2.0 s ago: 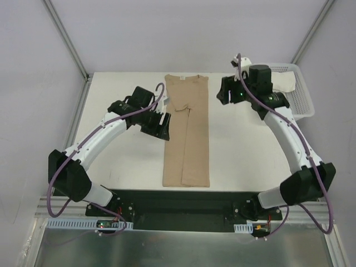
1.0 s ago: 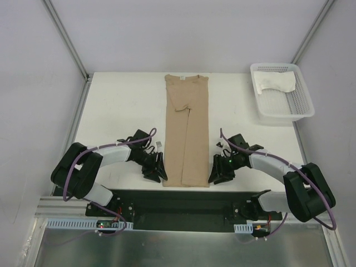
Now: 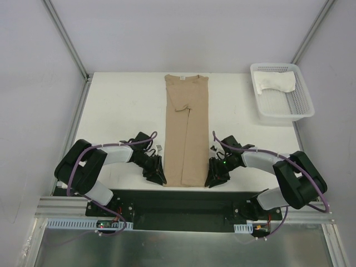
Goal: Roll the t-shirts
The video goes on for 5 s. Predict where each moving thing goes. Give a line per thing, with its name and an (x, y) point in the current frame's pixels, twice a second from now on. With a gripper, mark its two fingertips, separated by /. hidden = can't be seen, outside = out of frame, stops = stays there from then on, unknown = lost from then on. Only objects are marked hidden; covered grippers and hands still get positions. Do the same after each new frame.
tan t-shirt: (187, 131) (187, 131) (187, 130) (187, 126) (187, 123) stops
robot's left gripper: (163, 183)/(166, 182) (165, 181)/(166, 181) (164, 174)/(164, 174) (164, 165)/(165, 165) (164, 163)/(165, 163) (161, 158)/(164, 157) (167, 162)/(168, 162) (168, 164)/(169, 165) (166, 140)/(168, 141) (172, 161)/(172, 171) (171, 168)/(171, 169)
robot's right gripper: (205, 185)/(208, 186) (208, 183)/(208, 183) (209, 181)/(209, 181) (209, 174)/(209, 174) (209, 167)/(209, 167) (208, 162)/(212, 163) (205, 169)/(206, 168) (201, 169)/(202, 169) (205, 141)/(206, 141) (217, 135)/(227, 129) (221, 135)/(230, 127)

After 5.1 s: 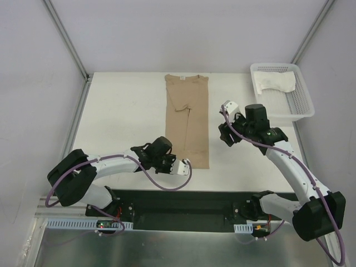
tan t-shirt: (187, 122) (186, 123) (186, 121) (186, 120) (186, 120) (186, 122) (186, 123) (188, 126) (189, 128) stops
robot's left gripper: (171, 168)/(171, 169) (170, 162)/(170, 163) (172, 156)/(172, 156) (171, 152)/(171, 152) (168, 148)/(169, 148) (157, 148)/(161, 160) (166, 160)/(165, 175) (168, 167)/(167, 169) (171, 170)/(171, 171) (171, 166)/(171, 166) (171, 163)/(171, 163)
robot's right gripper: (220, 137)/(229, 129) (213, 162)/(216, 148) (200, 172)/(201, 156) (193, 170)/(194, 153) (193, 163)/(194, 154) (194, 164)/(194, 163) (195, 167)/(195, 166) (196, 167)/(196, 167) (204, 169)/(204, 169) (204, 168)/(204, 167) (204, 165)/(204, 165)

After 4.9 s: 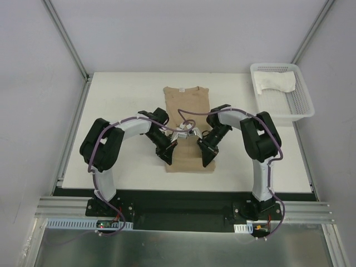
robot's left gripper: (171, 163)/(172, 163) (170, 160)/(170, 161) (162, 150)/(163, 159) (172, 150)/(171, 162) (175, 153)/(173, 165) (175, 156)/(175, 158) (176, 155)/(175, 157) (177, 156)/(177, 157) (177, 157)/(177, 157) (176, 157)/(176, 158) (173, 167)/(174, 168)
robot's right gripper: (204, 166)/(204, 166) (202, 162)/(202, 162) (200, 158)/(201, 158) (200, 158)/(200, 158) (200, 157)/(200, 157) (200, 156)/(201, 157) (224, 112)/(238, 100) (205, 156)/(210, 140) (201, 166)/(201, 149) (200, 161)/(200, 158) (202, 171)/(202, 170)

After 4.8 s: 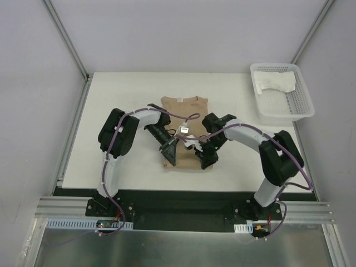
robot's left gripper: (175, 164)/(175, 164) (173, 166)/(173, 166) (163, 159)/(164, 158) (160, 153)/(161, 162) (171, 156)/(169, 168) (171, 157)/(169, 169) (172, 157)/(169, 170) (170, 154)/(169, 168) (171, 159)/(168, 171) (171, 162)/(170, 164) (172, 163)/(172, 164)
robot's right gripper: (202, 168)/(202, 167) (202, 171)/(202, 171) (198, 166)/(198, 166) (199, 165)/(199, 165) (199, 165)/(199, 165) (199, 165)/(199, 165) (199, 164)/(199, 164) (199, 164)/(199, 164) (199, 164)/(199, 164) (212, 145)/(213, 145) (211, 163)/(213, 145)

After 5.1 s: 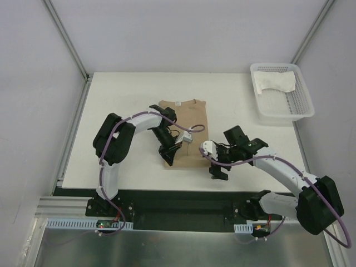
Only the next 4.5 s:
tan t-shirt: (185, 135) (185, 135) (184, 136) (188, 142) (187, 140) (184, 138) (182, 134) (181, 132) (181, 131) (180, 129)
robot's left gripper: (173, 164)/(172, 165) (172, 164)/(172, 164) (171, 165)/(171, 166) (173, 164)/(173, 164) (173, 160)/(174, 160) (171, 158)/(171, 158) (155, 148)/(156, 154) (170, 154)/(168, 166) (170, 154)/(169, 159) (172, 153)/(171, 155)
robot's right gripper: (211, 178)/(211, 160) (203, 176)/(201, 158) (201, 168)/(200, 163) (205, 169)/(205, 168) (204, 169)/(203, 169) (201, 160)/(201, 160) (198, 157)/(198, 157) (197, 157)/(198, 157) (196, 149)/(200, 152) (226, 109)/(239, 98)

